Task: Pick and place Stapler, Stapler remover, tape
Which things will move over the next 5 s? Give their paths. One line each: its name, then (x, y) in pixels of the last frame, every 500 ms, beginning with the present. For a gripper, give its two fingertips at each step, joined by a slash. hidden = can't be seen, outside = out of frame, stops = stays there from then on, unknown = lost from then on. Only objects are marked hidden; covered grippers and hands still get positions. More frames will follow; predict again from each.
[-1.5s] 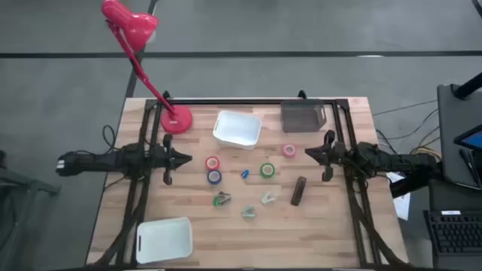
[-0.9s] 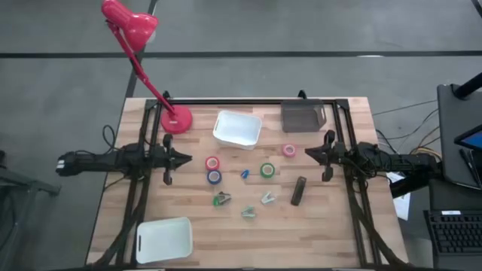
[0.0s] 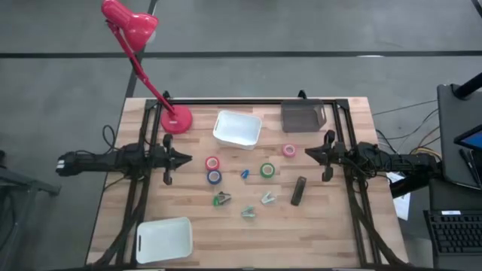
robot's right gripper: (305, 152)/(305, 151) (306, 150)/(306, 149) (303, 143)/(303, 142) (285, 148)/(286, 145) (281, 152)/(286, 148) (282, 154)/(287, 150) (284, 155)/(287, 152) (284, 154)/(285, 153) (281, 139)/(282, 138) (293, 121)/(294, 120) (302, 113)/(303, 113)

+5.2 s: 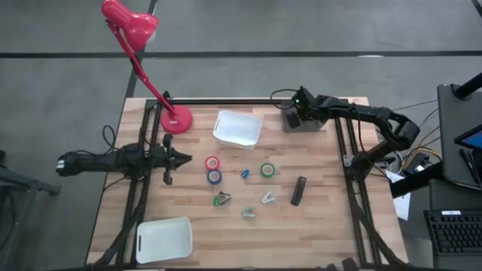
robot's right gripper: (302, 114)/(304, 113) (303, 119)/(305, 118) (301, 120)/(303, 119) (302, 122)/(304, 121) (301, 123)/(306, 120) (297, 129)/(302, 126) (306, 146)/(306, 146) (315, 143)/(315, 143) (320, 135)/(320, 135) (295, 143)/(295, 143) (267, 165)/(267, 164)

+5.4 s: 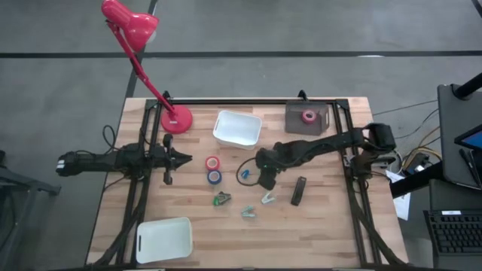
robot's right gripper: (264, 172)/(267, 166) (263, 175)/(266, 168) (268, 174)/(270, 169) (267, 170)/(267, 169) (279, 144)/(279, 143) (301, 122)/(302, 121) (303, 116)/(305, 116) (303, 119)/(305, 118) (304, 116)/(307, 115) (303, 116)/(308, 113) (298, 112)/(304, 109)

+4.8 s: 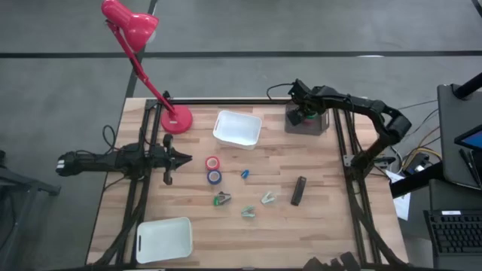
robot's right gripper: (302, 113)/(308, 110) (278, 119)/(282, 115) (246, 141)/(248, 136) (228, 159)/(229, 154) (221, 174)/(222, 170) (215, 187)/(214, 179) (218, 185)/(218, 179) (225, 181)/(225, 180) (236, 178)/(236, 177) (242, 178)/(242, 177) (249, 175)/(249, 174)

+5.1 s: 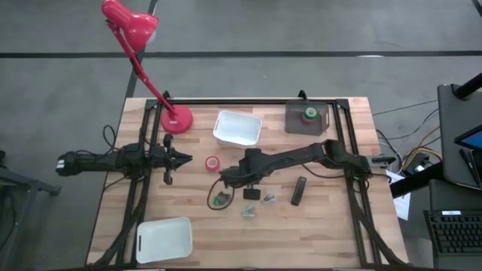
robot's right gripper: (252, 174)/(252, 173) (266, 164)/(267, 163) (287, 142)/(287, 141) (297, 121)/(298, 120) (294, 122)/(295, 121) (292, 125)/(294, 124) (293, 121)/(299, 117) (297, 146)/(303, 142) (303, 178)/(311, 176) (301, 183)/(309, 182) (300, 185)/(308, 185)

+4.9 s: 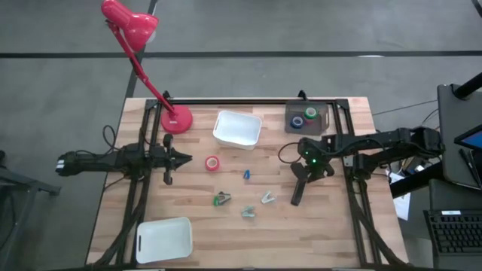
black stapler: (298, 191) (298, 190) (298, 189) (300, 189) (297, 185) (283, 172) (268, 155) (253, 138) (245, 129) stops
robot's right gripper: (298, 184)/(306, 184) (295, 182)/(303, 183) (293, 179)/(300, 178) (292, 181)/(299, 179) (290, 180)/(294, 178) (269, 160)/(272, 157) (247, 133)/(250, 128) (233, 122)/(236, 118) (235, 127)/(237, 122) (238, 131)/(240, 126) (238, 132)/(240, 126)

